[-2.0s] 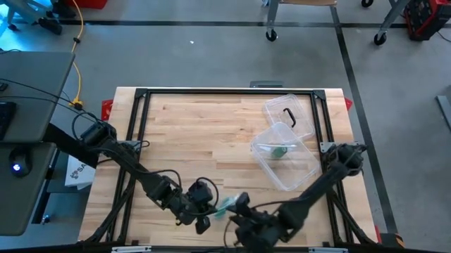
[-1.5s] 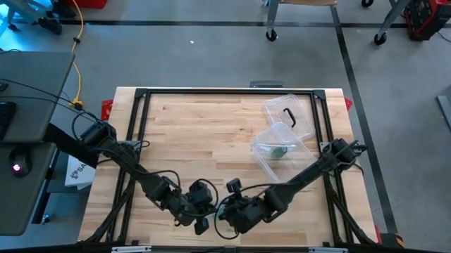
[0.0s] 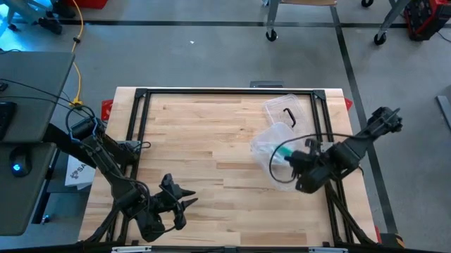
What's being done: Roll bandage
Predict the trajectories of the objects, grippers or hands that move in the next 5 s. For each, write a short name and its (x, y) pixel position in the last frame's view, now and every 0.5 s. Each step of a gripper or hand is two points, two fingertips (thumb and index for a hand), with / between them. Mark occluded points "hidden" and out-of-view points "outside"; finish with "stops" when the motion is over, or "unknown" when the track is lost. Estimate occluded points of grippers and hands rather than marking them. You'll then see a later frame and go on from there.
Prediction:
bagged green bandage roll: (282, 151) (279, 160) (278, 163) hidden hidden hidden (232, 142) stops
clear plastic box: (284, 157) (284, 157) (283, 157) (270, 154) (239, 146) (225, 135) stops
clear lid with black handle: (289, 119) (289, 119) (289, 119) (289, 119) (290, 119) (290, 119) (290, 119) (290, 119) (290, 120) (282, 104) (254, 103)
small green and white packet: (278, 150) (278, 150) (278, 150) hidden (235, 141) (221, 131) stops
robot's left gripper: (196, 192)/(198, 198) (196, 192)/(199, 197) (205, 185)/(207, 190) (211, 168)/(213, 173) (192, 150)/(195, 154) (177, 138)/(181, 142) (177, 138)/(181, 141) (179, 134)/(183, 138) (179, 137)/(183, 140) (165, 143)/(169, 145) (180, 137)/(181, 137)
robot's right gripper: (294, 165)/(294, 165) (295, 169)/(295, 169) (280, 162)/(283, 153) (264, 171)/(269, 162) (238, 169)/(238, 168) (225, 155)/(224, 154) (229, 129)/(228, 119) (286, 105)/(293, 101) (287, 118)/(293, 115) (288, 113)/(289, 112) (259, 95)/(259, 94)

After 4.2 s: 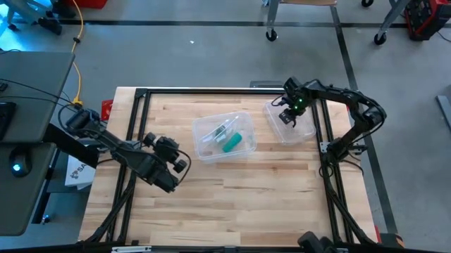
bagged green bandage roll: (232, 142) (232, 142) (232, 142) (246, 145) (249, 146) (251, 147) (250, 148) (251, 148) (250, 148) stops
clear plastic box: (224, 137) (224, 137) (224, 137) (238, 140) (242, 141) (244, 142) (245, 143) stops
clear lid with black handle: (290, 120) (276, 93) (240, 109) (237, 133) (242, 136) (244, 139) (245, 141) stops
small green and white packet: (220, 132) (220, 132) (220, 132) (235, 134) (238, 135) (240, 136) stops
robot's left gripper: (176, 139)/(180, 143) (171, 143)/(174, 145) (187, 129)/(187, 129) (205, 124)/(205, 124) (213, 125)/(213, 125) (207, 124)/(208, 124) (209, 125)/(209, 125) (214, 129)/(214, 129) (227, 156)/(227, 156) (232, 154)/(232, 154) (230, 158)/(230, 158)
robot's right gripper: (288, 120)/(292, 117) (280, 97)/(280, 96) (249, 110)/(249, 110) (240, 130)/(240, 129) (240, 136)/(240, 135) (243, 135)/(243, 134) (246, 138)/(245, 137) (245, 141)/(243, 132) (259, 141)/(258, 133) (265, 155)/(265, 151) (260, 154)/(260, 154)

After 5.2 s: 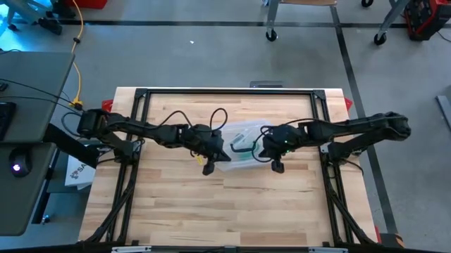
bagged green bandage roll: (248, 150) (245, 150) (249, 140) (256, 125) stops
clear plastic box: (243, 145) (241, 144) (245, 131) (250, 117) stops
clear lid with black handle: (243, 143) (241, 142) (245, 128) (250, 113) stops
small green and white packet: (239, 138) (238, 137) (242, 125) (248, 112) stops
robot's left gripper: (228, 161)/(228, 161) (227, 147)/(227, 147) (228, 131)/(228, 131) (223, 107)/(223, 107) (192, 122)/(192, 122) (181, 134)/(181, 134) (183, 138)/(183, 138) (183, 142)/(183, 142) (177, 136)/(177, 136) stops
robot's right gripper: (260, 158)/(260, 157) (245, 140)/(245, 140) (243, 135)/(243, 135) (250, 114)/(250, 114) (285, 141)/(285, 141) (292, 156)/(292, 156) (284, 153)/(284, 153) stops

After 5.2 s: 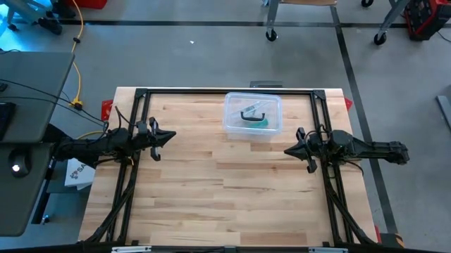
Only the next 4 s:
gray rolling desk: (30, 138) (30, 138) (30, 138) (29, 138) (26, 136) (24, 137) (21, 136) stops
black computer mouse: (20, 162) (20, 162) (20, 162) (19, 161) (16, 160) (11, 161) (6, 162) (3, 162) (2, 162)
human hand: outside outside outside (10, 231)/(36, 229) (13, 220)/(27, 217) (5, 223)/(19, 219) outside outside (1, 150)/(11, 149)

